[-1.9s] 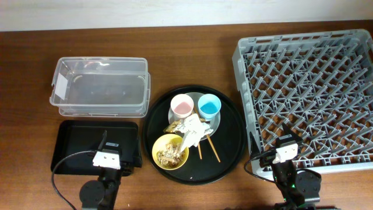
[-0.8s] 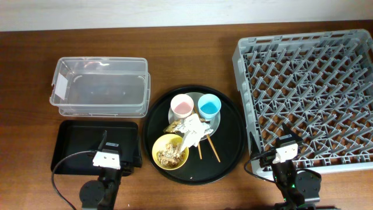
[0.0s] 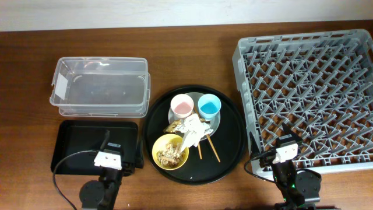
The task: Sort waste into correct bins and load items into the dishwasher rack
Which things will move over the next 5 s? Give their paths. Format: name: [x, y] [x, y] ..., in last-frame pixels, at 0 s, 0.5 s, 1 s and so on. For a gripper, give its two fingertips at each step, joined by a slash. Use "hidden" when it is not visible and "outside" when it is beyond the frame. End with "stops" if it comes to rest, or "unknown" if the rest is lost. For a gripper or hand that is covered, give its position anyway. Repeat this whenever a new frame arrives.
robot's left gripper: [110, 131]/[141, 137] [111, 138]/[143, 148] [138, 156]/[140, 157] [133, 166]/[138, 166] [161, 156]/[166, 157] [151, 145]/[157, 145] [178, 157]/[184, 159] [184, 157]/[187, 158] stops

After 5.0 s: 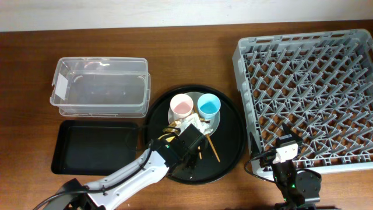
yellow bowl: [170, 151] [171, 151] hidden [104, 127] [93, 126] [88, 129] [88, 129] [87, 128] [96, 127] [138, 122] [162, 151]
food scraps: hidden [171, 154] hidden [100, 132] [90, 138] [89, 155] [89, 152] stops
robot's left gripper: [186, 156]/[186, 156] [188, 152]/[188, 152] [176, 146]/[176, 146] [127, 121]/[127, 121] [93, 119]/[93, 119] [82, 128]/[82, 128] [80, 128]/[80, 128] [79, 127]/[79, 127] [78, 125]/[78, 125] [156, 125]/[156, 125] [180, 157]/[180, 157]

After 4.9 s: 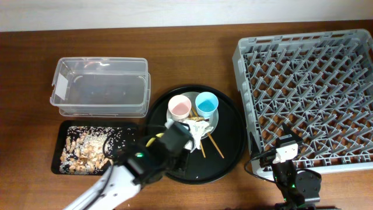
robot's left gripper: [180, 156]/[180, 156] [179, 155]/[180, 155] [182, 138]/[193, 141] [180, 130]/[198, 141] [184, 130]/[200, 141] [192, 138]/[195, 141] [200, 126]/[200, 126] [203, 122]/[203, 122] [203, 127]/[209, 131] [199, 126]/[207, 131] [202, 130]/[202, 130]

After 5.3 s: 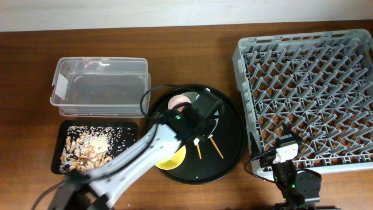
large crumpled white napkin: [192, 128] hidden hidden [117, 98] stops
small crumpled white napkin: hidden [198, 131] [198, 131] [198, 131] hidden hidden hidden hidden hidden [157, 123] [158, 126]
robot's left gripper: [201, 119]/[201, 119] [154, 87]/[154, 87] [108, 77]/[129, 72] [177, 113]/[185, 114] [200, 132]/[210, 139] [194, 126]/[207, 134] [197, 128]/[207, 134] [199, 135]/[199, 135] [169, 94]/[170, 94] [114, 80]/[115, 80] [138, 112]/[145, 110]

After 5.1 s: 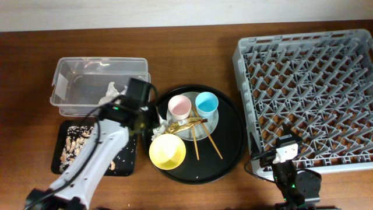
small crumpled white napkin: [159, 127] hidden hidden hidden [136, 92] hidden [136, 92] [136, 92] [136, 92] [136, 92] hidden
gold wrapper: [185, 124] [186, 124] [186, 124] [186, 124] [186, 124] [186, 124] [186, 124] [186, 124] [186, 122] [167, 99] [132, 73]
robot's left gripper: [144, 120]/[154, 117] [150, 129]/[162, 126] [157, 125]/[157, 125] [120, 82]/[121, 81] [109, 90]/[129, 84] [164, 117]/[176, 124] [174, 125]/[183, 134] [175, 119]/[186, 129] [178, 124]/[182, 128] [181, 111]/[181, 111] [113, 76]/[115, 76]

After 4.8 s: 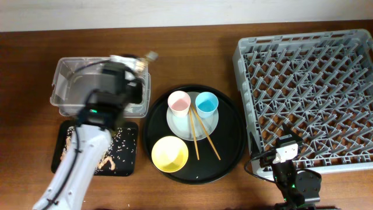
gold wrapper: [138, 68] [123, 80] [117, 86] stops
pink cup: [179, 104] [179, 104] [179, 104] [179, 104] [179, 104] [179, 104] [179, 104] [177, 106] [175, 110] [175, 113] [176, 116]
wooden chopstick: [194, 132] [194, 132] [194, 132] [194, 132] [194, 132] [194, 132] [194, 132] [193, 135] [192, 138] [201, 136] [210, 132]
wooden chopstick: [206, 132] [206, 132] [206, 132] [206, 132] [206, 132] [206, 132] [206, 132] [205, 133] [204, 134] [203, 121] [202, 108]
robot's left gripper: [132, 79]/[133, 79] [110, 72]/[120, 69] [137, 116]/[145, 115] [165, 120]/[172, 121] [147, 149]/[154, 148] [146, 162]/[152, 161] [149, 154]/[155, 153] [134, 117]/[152, 115] [116, 118]/[147, 112] [115, 119]/[146, 112] [115, 122]/[146, 115]
robot's right gripper: [251, 133]/[282, 124] [251, 133]/[282, 124] [251, 133]/[282, 124] [247, 135]/[276, 124] [253, 155]/[282, 145] [253, 157]/[280, 151] [248, 153]/[269, 149] [222, 147]/[236, 142] [212, 153]/[218, 150] [212, 145]/[212, 145] [237, 112]/[237, 112]

